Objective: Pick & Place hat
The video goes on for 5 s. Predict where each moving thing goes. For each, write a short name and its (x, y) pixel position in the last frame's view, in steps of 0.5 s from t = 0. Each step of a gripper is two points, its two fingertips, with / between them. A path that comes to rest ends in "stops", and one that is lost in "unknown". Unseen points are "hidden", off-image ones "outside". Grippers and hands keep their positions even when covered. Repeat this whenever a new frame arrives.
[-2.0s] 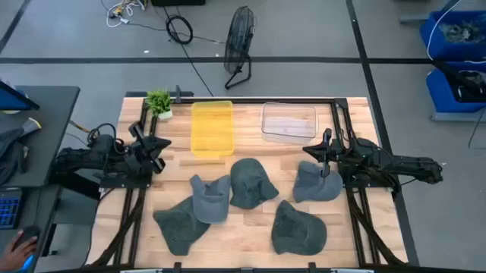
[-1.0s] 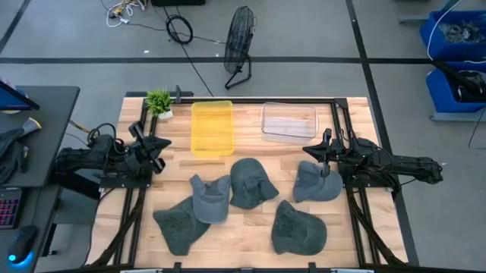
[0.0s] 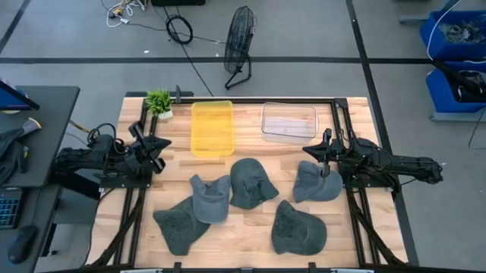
robot's left gripper: (171, 142)/(171, 142) (171, 142)/(171, 142) (170, 142)/(170, 142) (170, 142)/(170, 142) (170, 142)/(170, 142) (170, 125)/(171, 127) (181, 130)/(184, 136) (194, 136)/(196, 142) (207, 145)/(209, 151) (213, 159)/(214, 165) (221, 163)/(221, 169)

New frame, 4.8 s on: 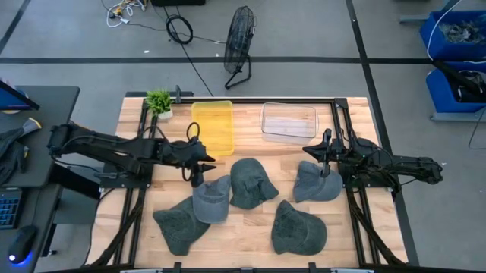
dark green cap: (183, 224) (183, 224) (183, 224) (183, 224) (183, 225) (186, 225) (193, 215) (201, 171) (209, 126) (208, 111) (201, 107)
blue-gray cap: (210, 199) (210, 199) (210, 199) (210, 199) (210, 199) (218, 205) (235, 215) (238, 216) stops
robot's left gripper: (215, 160)/(216, 166) (219, 167)/(219, 173) (185, 188)/(185, 194) (179, 209)/(179, 215) (179, 211)/(179, 217) (183, 216)/(183, 216) (184, 197)/(184, 198) (193, 130)/(193, 130) (202, 117)/(202, 117) (197, 111)/(197, 111) (190, 103)/(191, 103)

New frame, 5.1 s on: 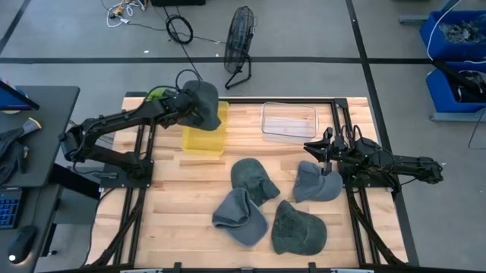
dark green cap: (199, 106) (216, 110) (221, 124) stops
dark green cap: (252, 184) (252, 184) (252, 184) (252, 184) (252, 184) (252, 184) (252, 184) (252, 183) (246, 171) (229, 143) (217, 120)
blue-gray cap: (241, 218) (241, 218) (241, 218) (241, 218) (241, 218) (241, 218) (241, 218) (241, 218) (240, 211) (237, 196) (235, 184)
yellow plastic bin: (206, 127) (214, 128) (220, 128) stops
robot's left gripper: (190, 104)/(190, 104) (209, 107)/(210, 107) (217, 118)/(218, 118) (219, 117)/(220, 119) (223, 112)/(227, 118) (216, 110)/(219, 116) (206, 118)/(210, 124) (207, 119)/(210, 125) (199, 113)/(203, 118) (187, 104)/(191, 108) (182, 102)/(187, 106)
robot's right gripper: (304, 147)/(304, 144) (304, 147)/(304, 144) (303, 148)/(304, 145) (303, 148)/(304, 145) (301, 150)/(301, 143) (283, 161)/(281, 152) (262, 177)/(261, 169) (259, 183)/(258, 176) (260, 171)/(260, 171) (244, 143)/(245, 143) (229, 120)/(229, 120)

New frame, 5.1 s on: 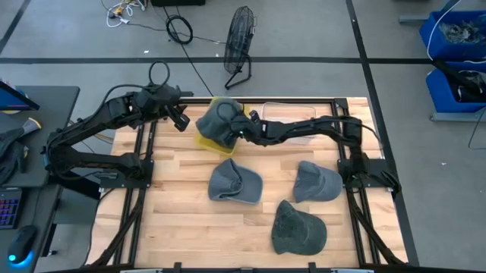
dark green cap: (297, 231) (297, 231) (297, 231) (297, 231) (297, 231) (297, 231) (297, 231) (294, 230) (278, 212) (258, 172) (247, 154)
robot's left gripper: (182, 102)/(187, 106) (182, 103)/(187, 107) (190, 109)/(194, 113) (193, 110)/(196, 114) (193, 109)/(196, 114) (202, 109)/(205, 114) (204, 106)/(207, 111) (204, 105)/(208, 110) (208, 107)/(211, 112) (221, 132)/(221, 138) (232, 145)/(231, 151)
robot's right gripper: (229, 123)/(229, 123) (232, 129)/(234, 127) (236, 127)/(239, 122) (276, 141)/(278, 136) (283, 189)/(285, 183) (288, 198)/(293, 192) (294, 218)/(300, 214) (297, 220)/(300, 217) (276, 211)/(276, 210) (269, 152)/(269, 152) (254, 140)/(254, 140)

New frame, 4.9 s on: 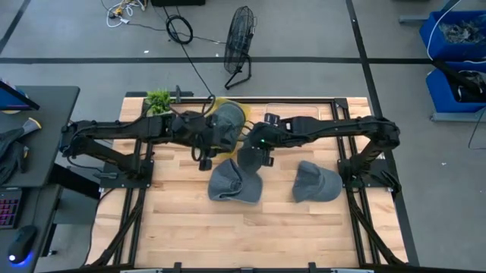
dark green cap: (250, 155) (235, 152) (234, 154) (229, 149) (221, 133) (213, 118) (215, 121) (220, 127) (225, 133) stops
robot's left gripper: (231, 143)/(230, 150) (234, 142)/(233, 149) (234, 130)/(233, 141) (231, 134)/(231, 139) (212, 122)/(213, 124) (202, 109)/(204, 111) (200, 112)/(201, 114) (211, 128)/(211, 130) (209, 128)/(210, 130) (209, 122)/(211, 128) (197, 109)/(201, 115)
robot's right gripper: (257, 141)/(257, 141) (243, 138)/(243, 138) (240, 141)/(240, 141) (238, 142)/(238, 141) (252, 138)/(253, 131) (258, 143)/(260, 137) (257, 143)/(259, 137) (240, 135)/(243, 129) (237, 138)/(237, 137) (233, 142)/(233, 142) (232, 137)/(232, 137)

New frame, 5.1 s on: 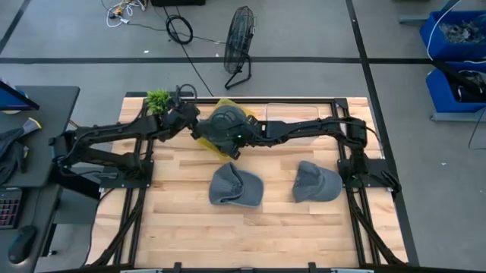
robot's left gripper: (194, 108)/(197, 113) (198, 115)/(198, 115) (209, 128)/(209, 128) (207, 133)/(207, 133) (203, 123)/(203, 123) (208, 124)/(208, 124) (210, 130)/(210, 130) (211, 126)/(211, 126) (211, 122)/(211, 123) stops
robot's right gripper: (232, 136)/(232, 136) (237, 141)/(237, 141) (230, 136)/(230, 136) (230, 138)/(230, 138) (232, 138)/(232, 138) (233, 139)/(233, 139) (239, 135)/(239, 135) (278, 150)/(278, 149) (301, 172)/(305, 166) (319, 185)/(327, 180) (315, 186)/(322, 182)

